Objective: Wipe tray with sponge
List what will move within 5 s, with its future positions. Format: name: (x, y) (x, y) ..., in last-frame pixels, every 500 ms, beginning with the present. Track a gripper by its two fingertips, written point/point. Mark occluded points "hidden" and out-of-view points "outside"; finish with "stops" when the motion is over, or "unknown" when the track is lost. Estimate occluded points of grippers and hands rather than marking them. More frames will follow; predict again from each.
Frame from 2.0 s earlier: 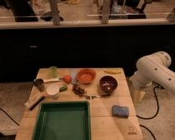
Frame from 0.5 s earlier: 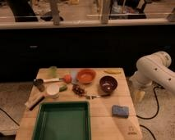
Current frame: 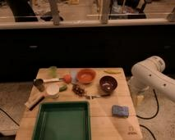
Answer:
robot's right gripper: (136, 106)/(129, 86) (135, 109)/(126, 90) (135, 112)/(125, 92) (135, 116)/(124, 97) (134, 118)/(122, 99) (134, 118)/(121, 100) (135, 119)/(122, 101) (134, 120)/(121, 103) (133, 121)/(121, 104) (133, 121)/(120, 105) (133, 122)/(119, 106)

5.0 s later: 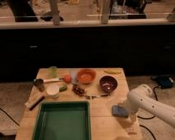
blue sponge: (120, 111) (120, 111) (121, 112) (121, 112) (120, 113) (121, 114) (122, 115) (123, 115) (123, 115) (121, 115) (119, 115)
robot's right gripper: (133, 122)/(119, 106) (132, 122)/(119, 106) (131, 121)/(119, 107) (128, 118)/(121, 110) (129, 118)/(121, 110) (126, 115)/(124, 112) (128, 116)/(126, 113) (129, 116)/(128, 114) (129, 116)/(128, 114) (127, 115)/(126, 114) (124, 114)/(123, 113)

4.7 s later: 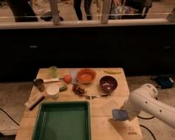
blue sponge: (121, 115) (118, 114) (114, 114) (108, 113) (103, 113) (97, 114) (90, 116) (84, 118) (78, 120) (74, 122) (75, 121)
robot's right gripper: (126, 115)/(125, 113) (123, 114)/(122, 113) (119, 113)/(117, 111) (114, 112)/(113, 110) (108, 112)/(107, 111) (100, 112)/(99, 111) (94, 114)/(93, 113) (88, 116)/(87, 115) (84, 118)/(83, 117) (81, 120)/(79, 119) (82, 119)/(81, 118)

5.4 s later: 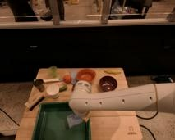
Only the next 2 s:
blue sponge: (75, 120) (73, 119) (72, 119) (71, 121) (72, 120)
robot's right gripper: (81, 118)/(80, 117) (79, 117)/(78, 116) (77, 116)/(76, 116) (76, 119)/(75, 118) (78, 118)/(77, 118)

